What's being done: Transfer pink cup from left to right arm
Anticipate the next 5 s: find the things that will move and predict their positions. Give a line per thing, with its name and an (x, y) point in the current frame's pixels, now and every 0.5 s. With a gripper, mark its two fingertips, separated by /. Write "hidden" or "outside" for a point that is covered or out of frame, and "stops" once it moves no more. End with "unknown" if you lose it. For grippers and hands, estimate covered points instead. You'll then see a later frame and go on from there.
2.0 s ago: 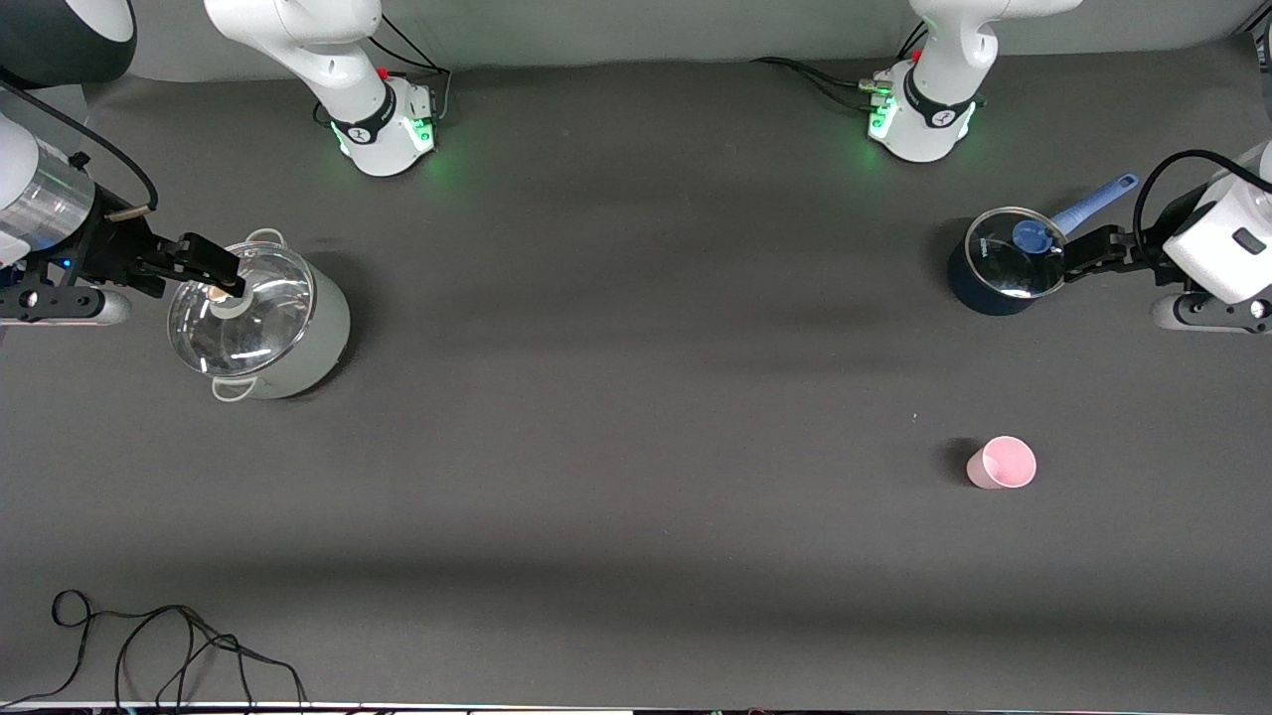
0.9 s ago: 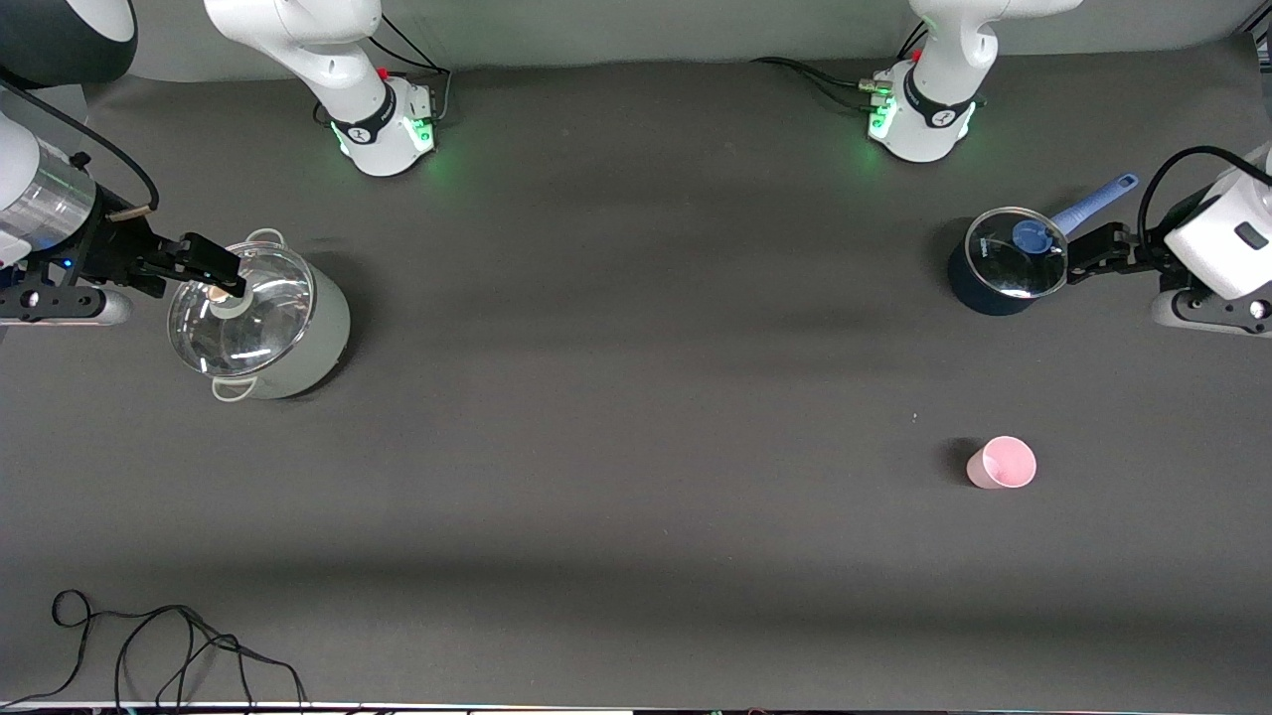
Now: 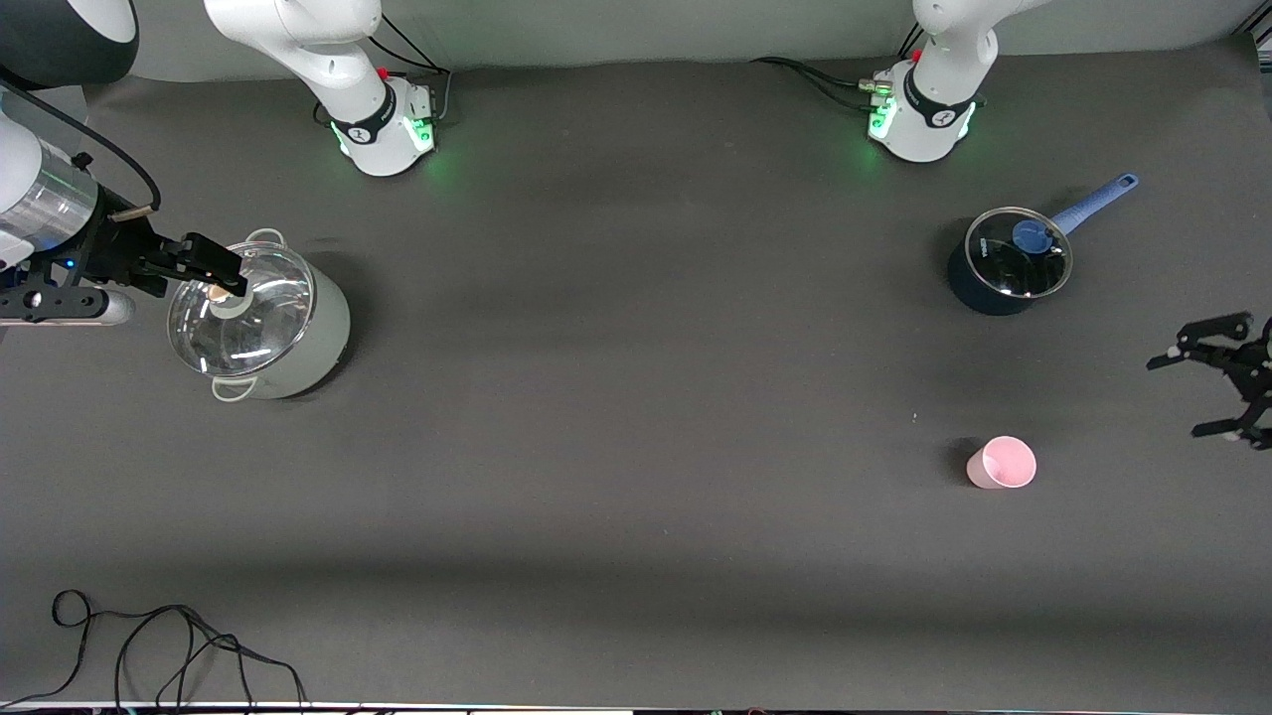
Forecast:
pink cup: (1002, 463) (1002, 463) (1002, 463) (1002, 463) (1002, 463) (1002, 463) (1003, 464) (1003, 464) (927, 429) (812, 374) (698, 320)
robot's left gripper: (1150, 367)/(1192, 429) (1080, 401)/(1101, 460) (1064, 414)/(1088, 470) (1028, 426)/(1056, 478) (1008, 431)/(1037, 481) (982, 443)/(1013, 491) (970, 450)/(1002, 497) (969, 461)/(991, 493) (939, 468)/(964, 502) (822, 429)/(848, 464) (677, 325)/(701, 363)
robot's right gripper: (168, 290)/(241, 289) (170, 289)/(244, 289) (171, 289)/(245, 288) (171, 289)/(245, 288) (171, 289)/(245, 288) (171, 289)/(245, 288) (171, 289)/(245, 288) (171, 289)/(245, 288) (171, 289)/(245, 288) (163, 281)/(231, 292) (211, 248)/(256, 287)

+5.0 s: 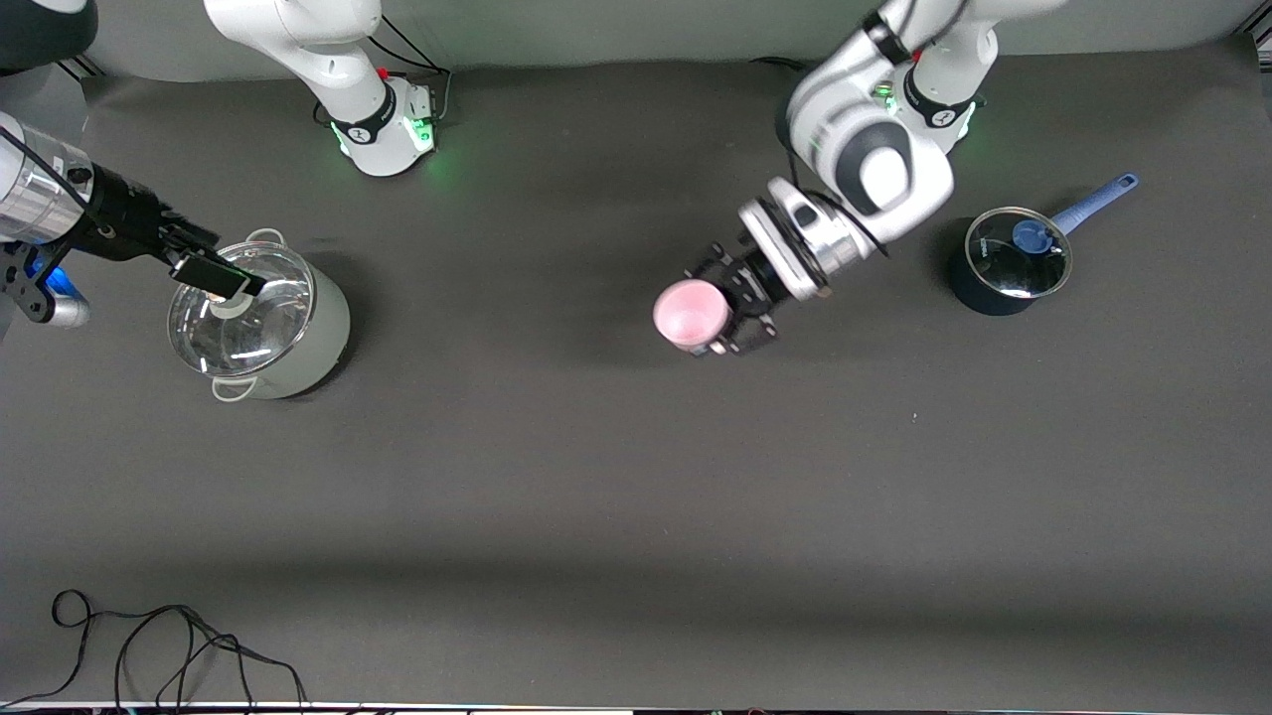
pink cup: (690, 316) (667, 297) (644, 277) (630, 267) (630, 269) (630, 269) (629, 267) (612, 272) (499, 296) (347, 318) (288, 372)
robot's left gripper: (669, 318)/(692, 356) (612, 270)/(638, 310) (608, 267)/(634, 308) (608, 268)/(635, 309) (609, 269)/(636, 310) (608, 268)/(635, 309) (608, 268)/(635, 310) (610, 262)/(651, 322) (663, 328)/(709, 381) (761, 407)/(813, 451) (747, 396)/(796, 437)
robot's right gripper: (217, 245)/(260, 286) (346, 206)/(367, 272) (503, 194)/(510, 273) (604, 185)/(621, 259) (625, 200)/(651, 261) (633, 231)/(639, 244) (633, 234)/(636, 239) (603, 242)/(606, 246) (480, 269)/(483, 271) (316, 300)/(320, 301) (256, 359)/(260, 360)

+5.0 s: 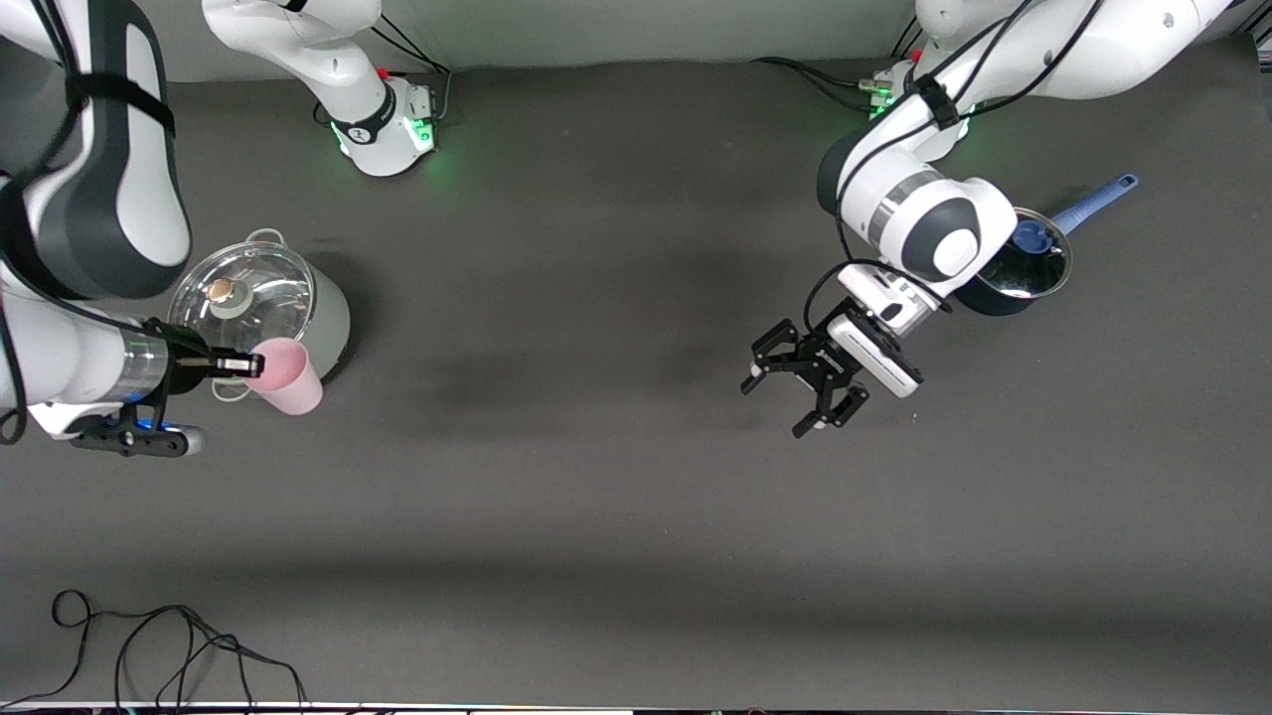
pink cup: (284, 375) (318, 384) (351, 391) (369, 398) stops
robot's left gripper: (744, 395)/(793, 435) (720, 378)/(760, 403) (718, 369)/(758, 389) (726, 371)/(767, 389) (762, 401)/(802, 412) (802, 455)/(828, 451) (809, 460)/(827, 452) (941, 373)/(989, 373) (1065, 327)/(1131, 323) (1071, 306)/(1147, 305) (1079, 288)/(1161, 295)
robot's right gripper: (256, 363)/(260, 364) (296, 380)/(300, 381) (328, 382)/(331, 383) (348, 391)/(351, 391) (346, 396)/(354, 397) (303, 394)/(348, 399) (204, 338)/(260, 343) (197, 281)/(266, 287) (194, 322)/(260, 324) (188, 310)/(256, 312) (181, 305)/(249, 308)

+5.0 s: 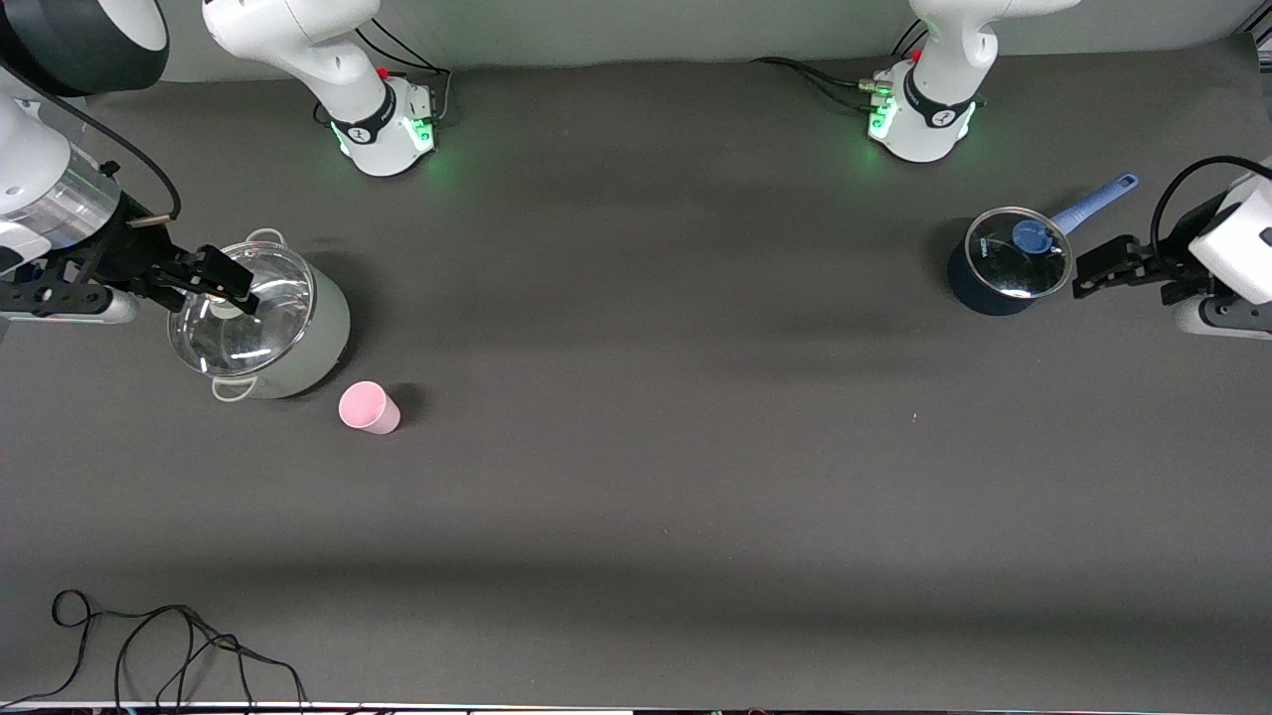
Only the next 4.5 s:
robot's right gripper: (183, 305)/(251, 308) (151, 307)/(224, 311) (117, 306)/(190, 313) (107, 304)/(181, 311) (100, 290)/(175, 296) (114, 281)/(189, 286) (129, 287)/(204, 292) stops

